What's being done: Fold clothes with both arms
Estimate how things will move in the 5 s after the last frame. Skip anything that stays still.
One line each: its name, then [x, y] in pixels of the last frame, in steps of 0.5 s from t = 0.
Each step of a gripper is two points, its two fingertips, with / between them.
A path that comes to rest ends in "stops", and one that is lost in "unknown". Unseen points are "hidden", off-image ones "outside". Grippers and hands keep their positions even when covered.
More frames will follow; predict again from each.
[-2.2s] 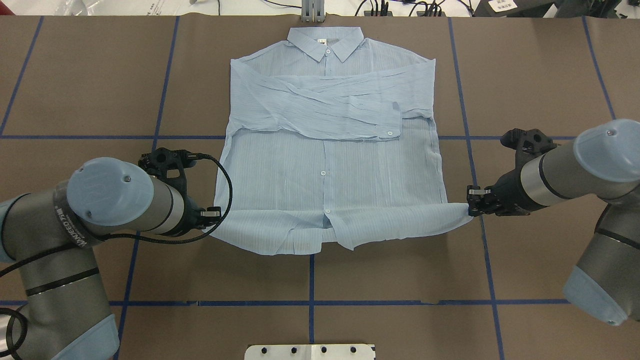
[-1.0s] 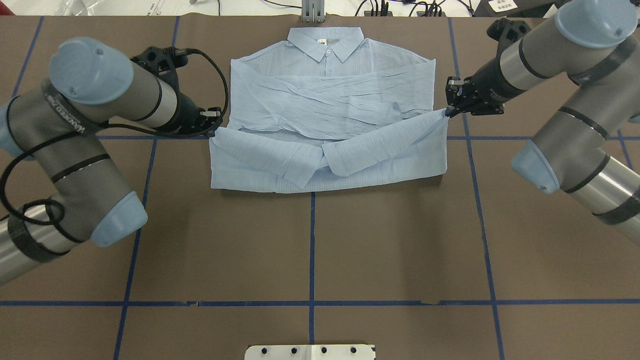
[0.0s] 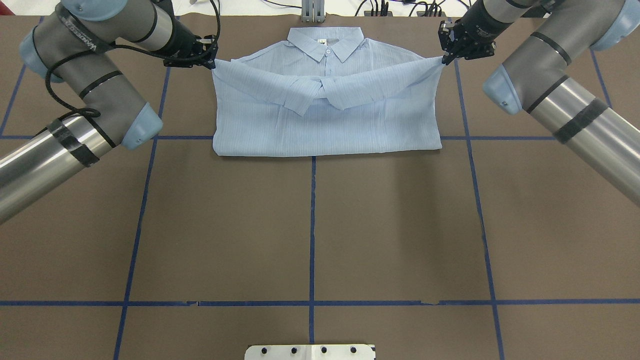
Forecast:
light blue collared shirt: [327, 100] [327, 98] [326, 95] [327, 96] [327, 96] [328, 97] [328, 97] [328, 97] [328, 97] [327, 97] [341, 107]
robot's left gripper: [216, 62]/[216, 62] [215, 53]/[215, 53] [214, 52]/[214, 52] [216, 49]/[220, 48] [200, 53]/[225, 45] [191, 57]/[222, 46] [193, 60]/[223, 47] [191, 64]/[220, 51] [189, 66]/[219, 53] stops
robot's right gripper: [441, 58]/[441, 58] [440, 56]/[440, 56] [439, 51]/[439, 51] [436, 48]/[437, 48] [420, 44]/[447, 52] [421, 79]/[454, 88] [421, 112]/[454, 119] [420, 127]/[450, 133] [424, 136]/[441, 139] [429, 139]/[434, 140] [441, 146]/[441, 147]

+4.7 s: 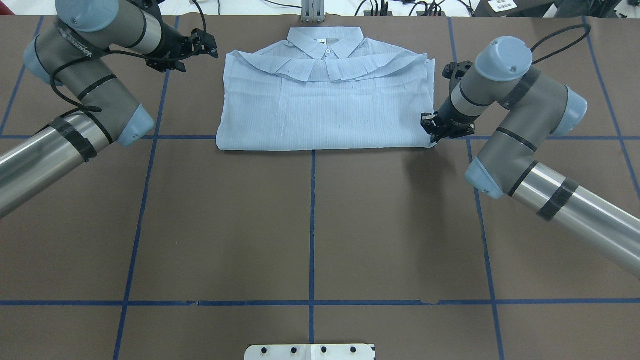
light blue collared shirt: [327, 97] [355, 118] [383, 143] [399, 216] [404, 240] stops
robot's left gripper: [186, 68]/[216, 56] [186, 68]/[216, 55] [180, 70]/[209, 56] [177, 73]/[206, 58] [180, 72]/[209, 57] [196, 104]/[225, 88] [225, 155]/[256, 136] [250, 178]/[283, 159] [268, 187]/[298, 171] [273, 195]/[300, 181] [274, 197]/[298, 185]
robot's right gripper: [434, 141]/[434, 141] [456, 162]/[456, 162] [480, 229]/[480, 229] [456, 330]/[456, 330] outside [423, 291]/[456, 284] [429, 214]/[466, 211] [431, 187]/[468, 180] [428, 176]/[466, 166] stops

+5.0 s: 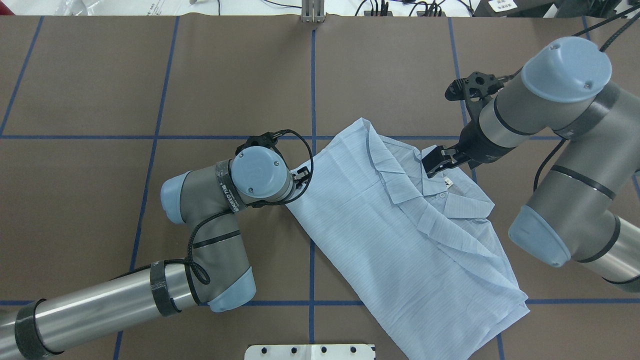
light blue collared shirt: [404, 241] [404, 241] [403, 240] [397, 235] [372, 216] [350, 197] [341, 183] [331, 169] stops
robot's left gripper: [274, 197]/[298, 185] [279, 195]/[295, 188] [285, 192]/[289, 190] [278, 170]/[278, 169] [257, 128]/[257, 128] [269, 94]/[269, 94] [270, 68]/[270, 68] [270, 65]/[270, 65] [253, 61]/[279, 54] [214, 86]/[248, 78] [197, 104]/[235, 95]
robot's right gripper: [429, 174]/[467, 166] [428, 174]/[467, 166] [429, 174]/[468, 166] [428, 173]/[467, 167] [423, 173]/[463, 169] [422, 172]/[462, 169] [423, 172]/[463, 168] [422, 172]/[461, 169] [408, 180]/[447, 174] [383, 198]/[421, 187] [359, 215]/[394, 202]

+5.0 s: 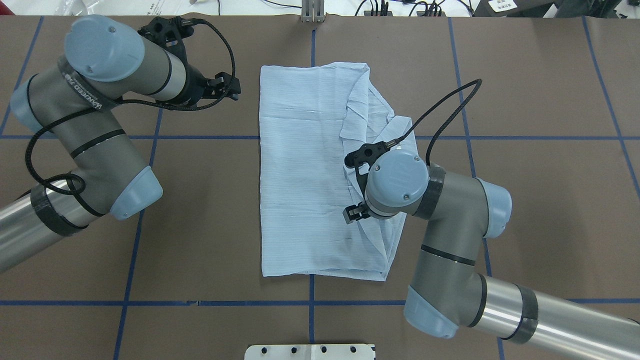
robot's left gripper: [197, 104]/[235, 96] [196, 111]/[233, 102] [200, 117]/[237, 109] [202, 122]/[239, 115] [209, 132]/[246, 124] [211, 132]/[248, 124] [216, 138]/[253, 129] [250, 203]/[286, 189] [254, 256]/[287, 241] [259, 276]/[290, 262] [261, 275]/[288, 263]
robot's right gripper: [358, 216]/[394, 202] [353, 230]/[387, 215] [360, 228]/[393, 212] [374, 218]/[407, 202] [404, 201]/[436, 183] [421, 178]/[455, 158] [402, 174]/[436, 155] [397, 187]/[435, 173] [396, 191]/[436, 182] stops

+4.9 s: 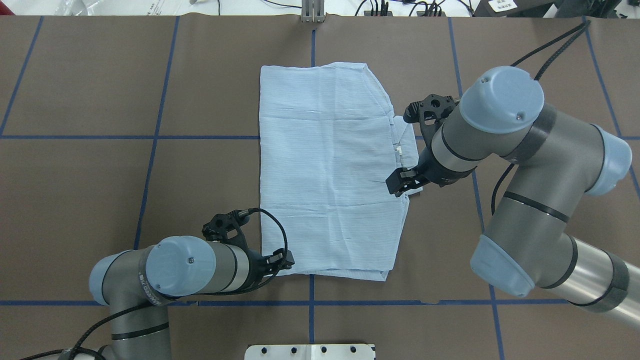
robot's left gripper: [261, 276]/[289, 264] [261, 275]/[287, 263] [261, 274]/[286, 263] [266, 272]/[284, 265] [268, 270]/[282, 264] [276, 260]/[277, 259] [280, 256]/[280, 256] stops
robot's right gripper: [397, 193]/[437, 183] [397, 193]/[437, 183] [397, 193]/[437, 183] [397, 193]/[437, 183] [398, 193]/[438, 184] [397, 194]/[438, 187] [369, 215]/[410, 222] [368, 229]/[403, 250] [370, 239]/[401, 265] [368, 257]/[399, 283] [366, 259]/[397, 284]

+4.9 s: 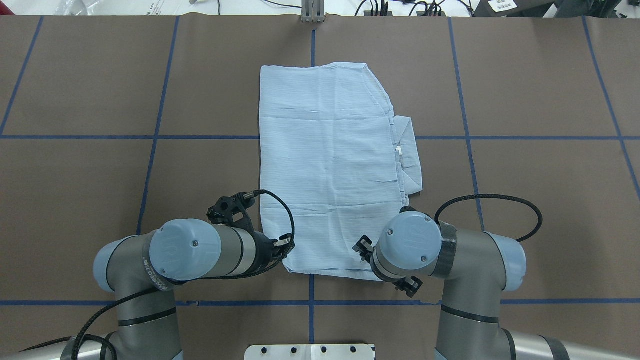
light blue collared shirt: [331, 169] [331, 169] [331, 169] [331, 169] [331, 169] [332, 169] [333, 170] [334, 170] [334, 182] [334, 210] [336, 217]
robot's left gripper: [283, 253]/[284, 253] [283, 253]/[284, 253] [283, 253]/[283, 253] [283, 254]/[284, 253] [285, 253]/[285, 253] [284, 253]/[285, 253] [284, 252]/[284, 252] [287, 251]/[287, 251] [285, 265]/[285, 265] [263, 292]/[264, 291] [254, 298]/[254, 298]
robot's right gripper: [366, 259]/[397, 284] [366, 259]/[397, 285] [364, 258]/[395, 284] [362, 257]/[392, 282] [362, 259]/[390, 281] [365, 260]/[384, 276] [371, 261]/[375, 265] [367, 256]/[368, 257] [367, 265]/[369, 266] [374, 297]/[375, 298] [384, 270]/[385, 271]

